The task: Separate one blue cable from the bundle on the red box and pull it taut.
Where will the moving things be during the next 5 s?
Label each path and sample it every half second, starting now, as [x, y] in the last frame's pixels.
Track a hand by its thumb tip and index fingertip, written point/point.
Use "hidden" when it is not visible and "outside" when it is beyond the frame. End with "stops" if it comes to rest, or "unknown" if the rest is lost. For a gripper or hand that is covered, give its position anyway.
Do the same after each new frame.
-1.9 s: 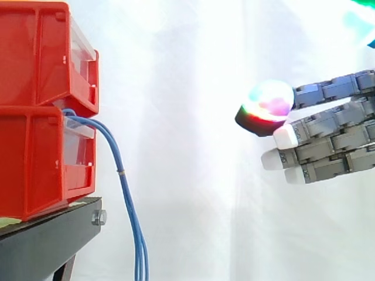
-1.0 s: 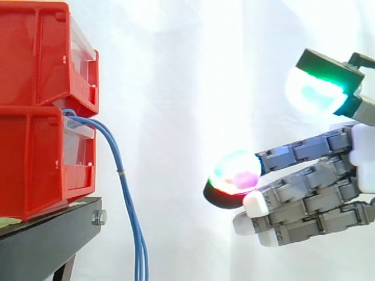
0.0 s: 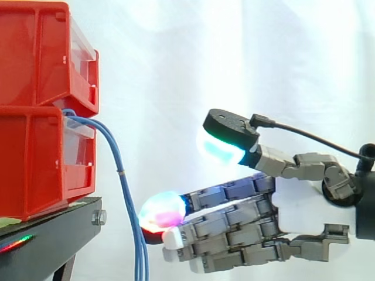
single blue cable: [124, 183] [125, 183] [130, 180] [138, 176] [149, 171] [160, 165] [172, 159] [179, 155] [183, 155] [182, 156] [181, 141]
blue cable bundle: [124, 184] [122, 184] [126, 181] [134, 178] [146, 173] [158, 167] [170, 160] [177, 157] [180, 155] [178, 157] [178, 147]
five-fingered robot hand: [211, 150]/[158, 211] [165, 163]/[94, 229] [164, 171]/[100, 235] [159, 160]/[110, 210] [160, 146]/[119, 183] [165, 137]/[128, 169] [170, 129]/[136, 155] [171, 130]/[146, 152] [174, 130]/[155, 155] [177, 133]/[159, 160] [176, 132]/[159, 142]

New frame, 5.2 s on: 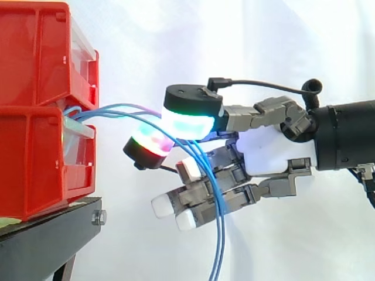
single blue cable: [182, 132] [192, 138] [193, 130] [199, 124] [203, 128] [211, 115] [209, 122] [210, 125] [213, 131] [210, 128] [216, 114]
blue cable bundle: [178, 141] [190, 145] [189, 138] [198, 145] [198, 142] [220, 133] [218, 132] [214, 131] [214, 134] [214, 135] [236, 125]
five-fingered robot hand: [176, 126]/[158, 130] [179, 102]/[162, 137] [180, 114]/[166, 128] [193, 128]/[166, 118] [183, 100]/[169, 126] [189, 90]/[175, 110] [186, 95]/[175, 113] [189, 100]/[175, 115] [190, 96]/[175, 117] [190, 90]/[176, 118] [197, 92]/[188, 108]

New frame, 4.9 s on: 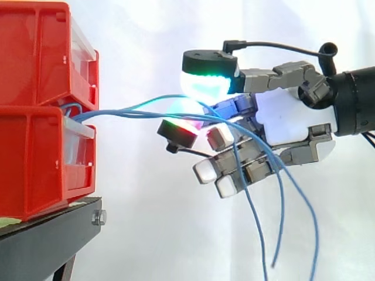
single blue cable: [215, 114] [219, 114] [213, 140] [209, 150] [209, 152] [211, 162] [209, 155] [208, 162] stops
blue cable bundle: [234, 125] [240, 122] [211, 149] [196, 161] [198, 161] [199, 164] [185, 170] [111, 181] [132, 181] [122, 182] [119, 182]
five-fingered robot hand: [196, 91]/[187, 108] [202, 93]/[191, 110] [210, 129]/[200, 146] [210, 141]/[200, 159] [212, 144]/[202, 162] [219, 157]/[207, 172] [232, 153]/[220, 170] [238, 164]/[224, 180] stops

